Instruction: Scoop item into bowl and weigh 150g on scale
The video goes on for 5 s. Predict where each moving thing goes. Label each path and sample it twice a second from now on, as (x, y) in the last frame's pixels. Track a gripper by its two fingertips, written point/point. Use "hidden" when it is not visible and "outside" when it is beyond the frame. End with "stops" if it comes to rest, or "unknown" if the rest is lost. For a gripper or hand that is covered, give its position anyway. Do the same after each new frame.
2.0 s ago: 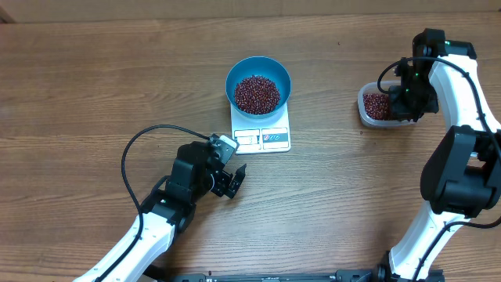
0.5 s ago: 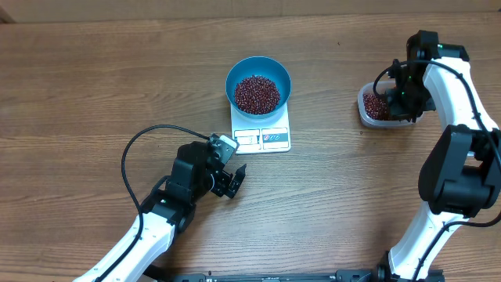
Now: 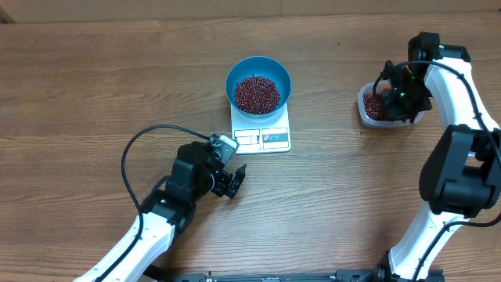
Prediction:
red measuring scoop: (387, 95) (381, 97) (376, 105) (385, 104) (388, 96) (373, 86) (322, 69) (287, 70) hidden hidden hidden
robot's right gripper: (389, 120)/(389, 120) (378, 122)/(378, 122) (374, 124)/(374, 124) (383, 118)/(383, 118) (395, 112)/(395, 112) (379, 103)/(379, 103) (321, 87)/(321, 87) (281, 93)/(281, 93) (275, 99)/(275, 99) (279, 88)/(279, 88) (280, 87)/(280, 87)

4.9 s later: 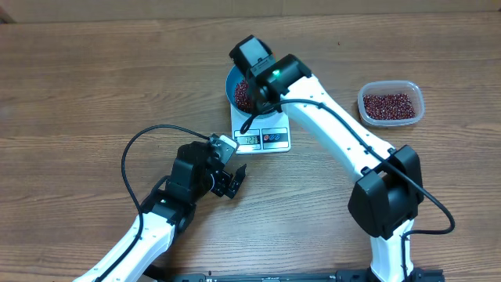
red measuring scoop: hidden (352, 35) (428, 60) (405, 99) hidden hidden hidden hidden hidden hidden (385, 100)
robot's right gripper: (278, 89)/(278, 89) (359, 64)/(359, 64) (417, 87)/(417, 87) (403, 107)/(403, 107) (404, 114)/(404, 114) (399, 118)/(399, 118) (392, 119)/(392, 119) (380, 119)/(380, 119) (373, 117)/(373, 117) (374, 114)/(374, 114) (386, 111)/(386, 111)

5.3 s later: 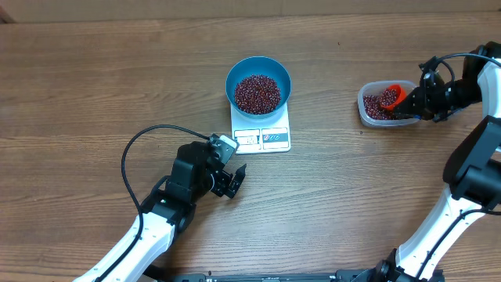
red measuring scoop: (396, 99) (392, 96) (377, 88) (335, 76) (292, 75) (271, 80) (265, 80) (269, 75) (268, 70) (269, 72) (270, 74)
robot's right gripper: (395, 111)/(395, 111) (393, 110)/(393, 110) (384, 100)/(384, 100) (333, 91)/(333, 91) (295, 88)/(295, 88) (275, 95)/(275, 95) (270, 95)/(270, 95) (277, 94)/(277, 94) (274, 89)/(274, 89) (273, 92)/(273, 92) (277, 90)/(277, 90)

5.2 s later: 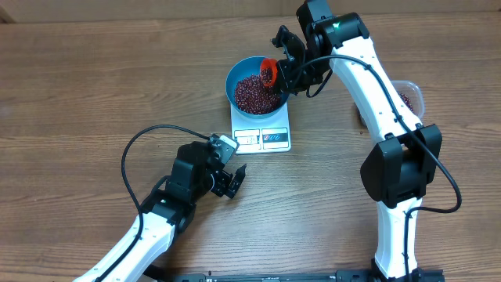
red measuring scoop: (271, 75) (270, 76) (270, 75) (271, 73) (272, 73) (271, 72) (268, 74) (262, 80) stops
robot's right gripper: (277, 90)/(277, 90) (279, 90)/(279, 90) (278, 93)/(278, 93) (279, 91)/(279, 91) (278, 92)/(278, 92) (280, 92)/(280, 92) (278, 92)/(278, 92) (270, 97)/(270, 97) stops

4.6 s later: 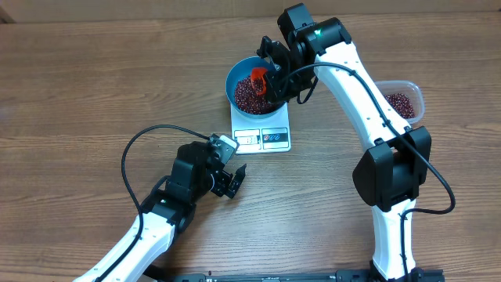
red measuring scoop: (261, 81) (260, 81) (261, 80) (270, 74) (271, 73) (271, 74) (270, 75) (269, 76) (270, 75) (265, 75) (265, 77)
robot's right gripper: (270, 98)/(270, 98) (269, 98)/(269, 98) (270, 96)/(270, 96) (280, 93)/(280, 93) (281, 92)/(281, 92) (278, 92)/(278, 92) (273, 95)/(273, 95) (278, 93)/(278, 93) (277, 94)/(277, 94) stops

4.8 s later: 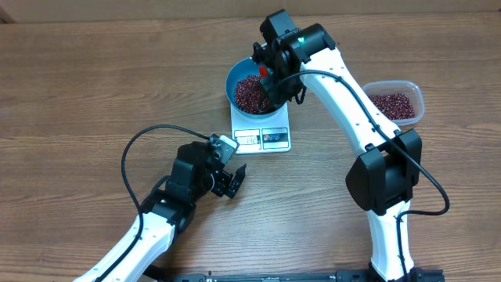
red measuring scoop: (265, 77) (265, 77) hidden hidden hidden hidden hidden (331, 45) (393, 75) (402, 93) (394, 99)
robot's right gripper: (278, 96)/(278, 96) (276, 96)/(276, 96) (280, 96)/(280, 96) (283, 97)/(283, 97) (283, 97)/(283, 97) (284, 95)/(284, 95) (281, 96)/(281, 96) (319, 77)/(319, 77) (407, 88)/(407, 88) (402, 103)/(402, 103) (389, 112)/(389, 112)

